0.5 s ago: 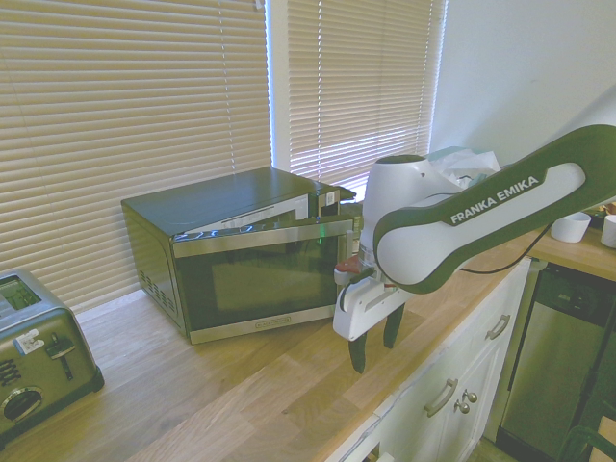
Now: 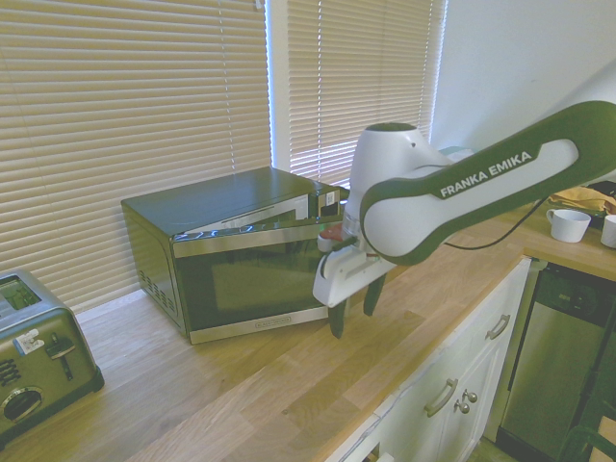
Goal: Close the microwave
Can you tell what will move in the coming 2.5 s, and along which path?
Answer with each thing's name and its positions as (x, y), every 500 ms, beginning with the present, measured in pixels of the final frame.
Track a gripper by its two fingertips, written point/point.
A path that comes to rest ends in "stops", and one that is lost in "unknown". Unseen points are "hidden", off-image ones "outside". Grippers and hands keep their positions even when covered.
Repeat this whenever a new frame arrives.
microwave door: (266, 280) (264, 276) (262, 272) (259, 268) (252, 265) (248, 263)
robot gripper: (338, 338)/(369, 316) (315, 310)/(347, 291) (293, 283)/(325, 266) (273, 259)/(306, 245) (264, 252)/(296, 240) (257, 247)/(290, 237)

